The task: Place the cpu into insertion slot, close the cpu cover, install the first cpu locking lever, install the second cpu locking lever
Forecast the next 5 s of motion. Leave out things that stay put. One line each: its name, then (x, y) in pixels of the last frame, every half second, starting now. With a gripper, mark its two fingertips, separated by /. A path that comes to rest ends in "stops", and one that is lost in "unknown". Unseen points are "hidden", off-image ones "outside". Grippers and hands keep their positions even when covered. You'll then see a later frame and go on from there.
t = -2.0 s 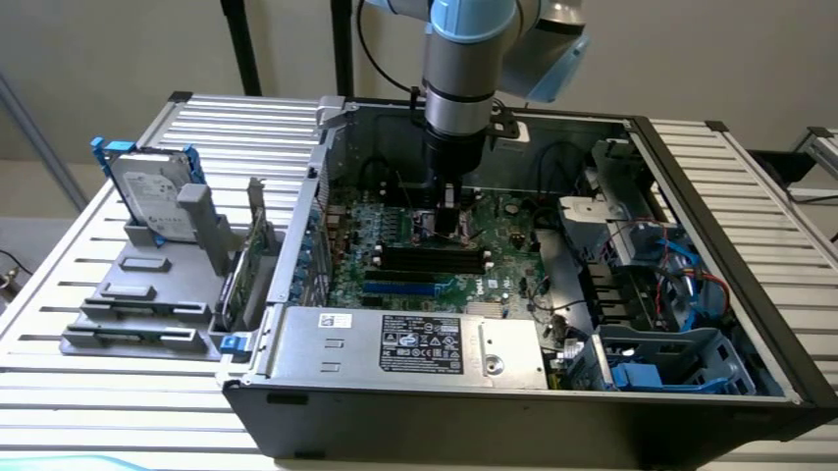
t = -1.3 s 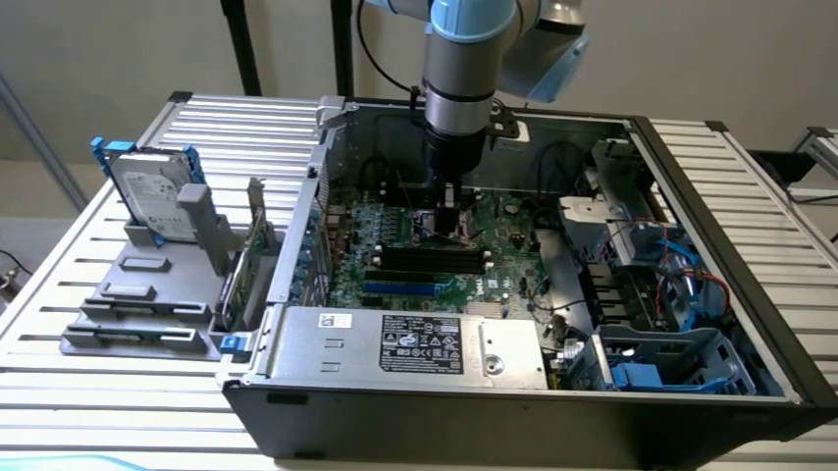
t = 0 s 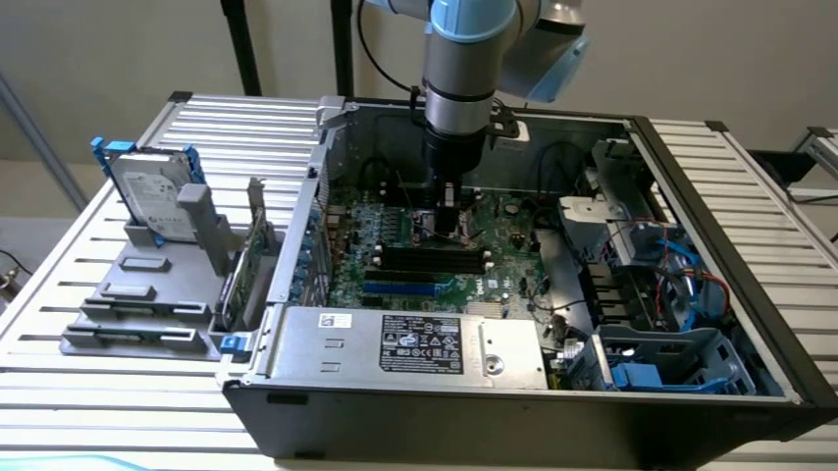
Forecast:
gripper: (440, 242)/(440, 216) (440, 242)/(440, 216) (440, 242)/(440, 216) (440, 242)/(440, 217) (440, 244)/(440, 219) (440, 243)/(440, 218) (440, 242)/(440, 217) (441, 238)/(441, 213) (440, 233)/(440, 208) (435, 226)/(435, 208) (421, 219)/(422, 212)

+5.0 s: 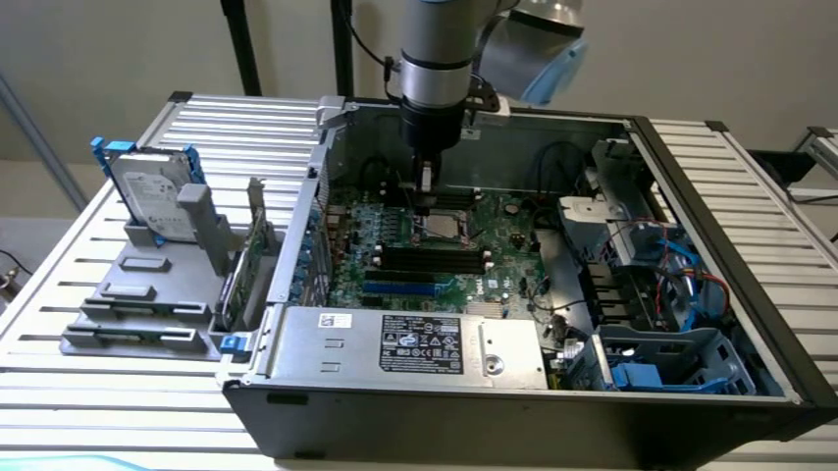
gripper: (421, 219)/(422, 212) (408, 214)/(408, 213) (406, 212)/(406, 212) (406, 212)/(406, 212) (406, 212)/(406, 212) (406, 212)/(406, 212) (406, 212)/(406, 212) (410, 208)/(410, 208) (421, 200)/(421, 200) (438, 196)/(438, 195) (455, 194)/(455, 193)

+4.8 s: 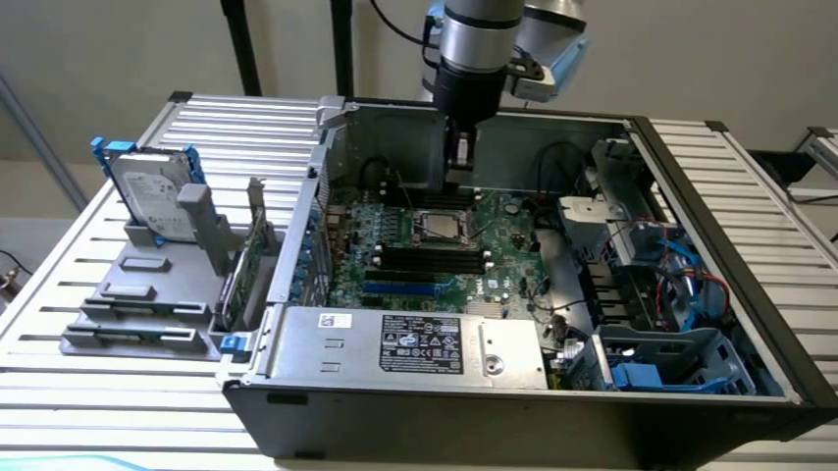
gripper: (448, 194)/(448, 194) (465, 193)/(465, 193) (482, 193)/(482, 193) (499, 194)/(499, 193) (515, 195)/(515, 195) (516, 200)/(516, 200) (515, 205)/(515, 205) (511, 210)/(511, 210) (507, 210)/(507, 210) (501, 209)/(501, 209) (492, 207)/(492, 207)

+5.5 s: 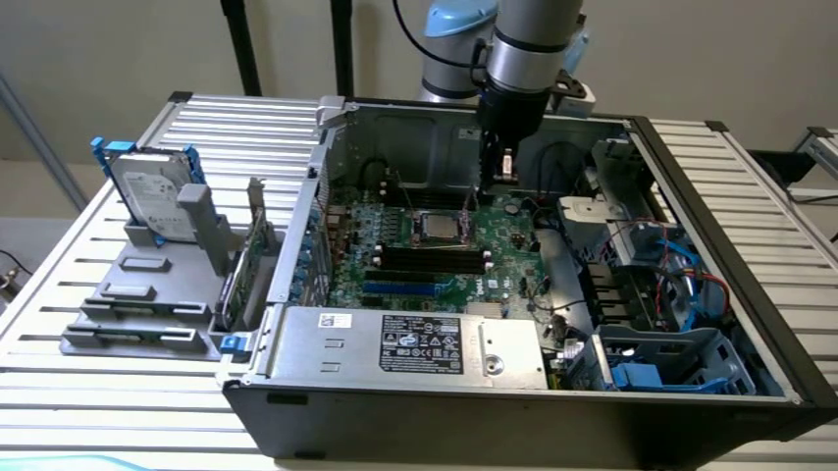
metal cpu socket cover: (469, 212) (449, 219) (440, 225) stops
gripper: (482, 206)/(482, 205) (469, 205)/(469, 204) (462, 204)/(462, 204) (460, 204)/(460, 204) (460, 204)/(460, 204) (454, 204)/(454, 203) (451, 204)/(451, 204) (446, 206)/(446, 206) (446, 206)/(446, 206) (437, 205)/(437, 205) (429, 205)/(429, 204)

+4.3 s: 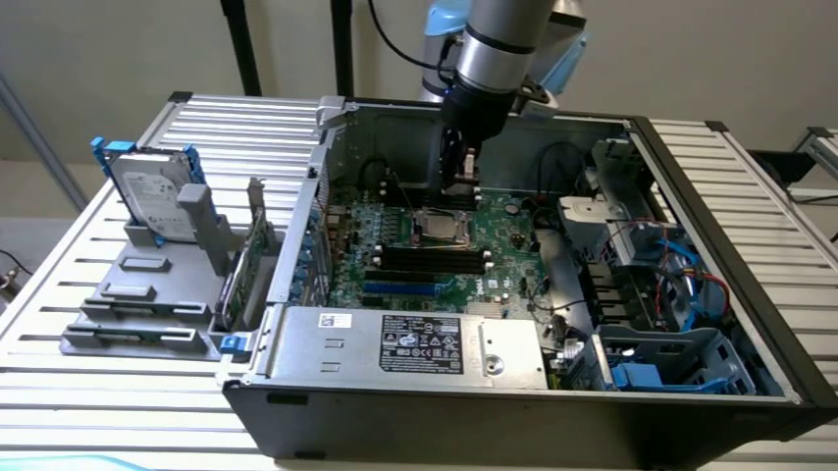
gripper: (442, 206)/(442, 205) (431, 204)/(431, 204) (428, 207)/(428, 207) (425, 212)/(425, 212) (424, 216)/(424, 216) (422, 219)/(422, 218) (420, 221)/(420, 221) (418, 224)/(418, 224) stops

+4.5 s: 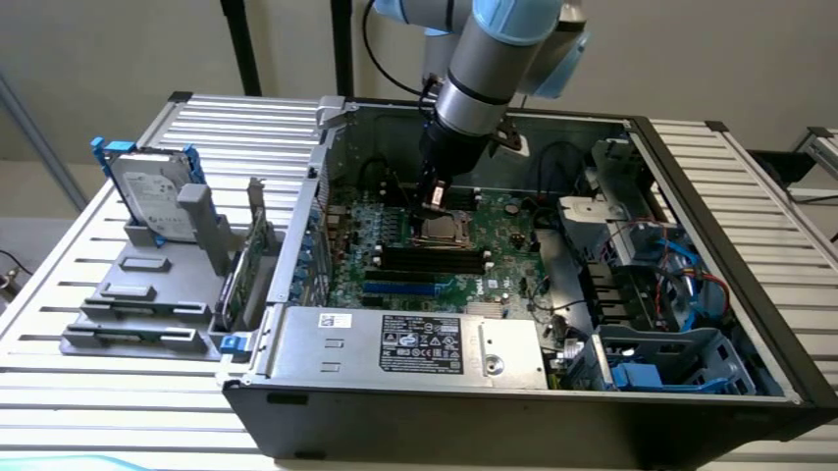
gripper: (414, 227)/(414, 227) (413, 228)/(413, 227) (413, 229)/(413, 229) (413, 230)/(413, 230) (413, 228)/(413, 227) (413, 223)/(413, 223) (410, 219)/(410, 218) (401, 216)/(401, 216) (389, 213)/(389, 213) (378, 211)/(378, 211) (375, 210)/(375, 210)

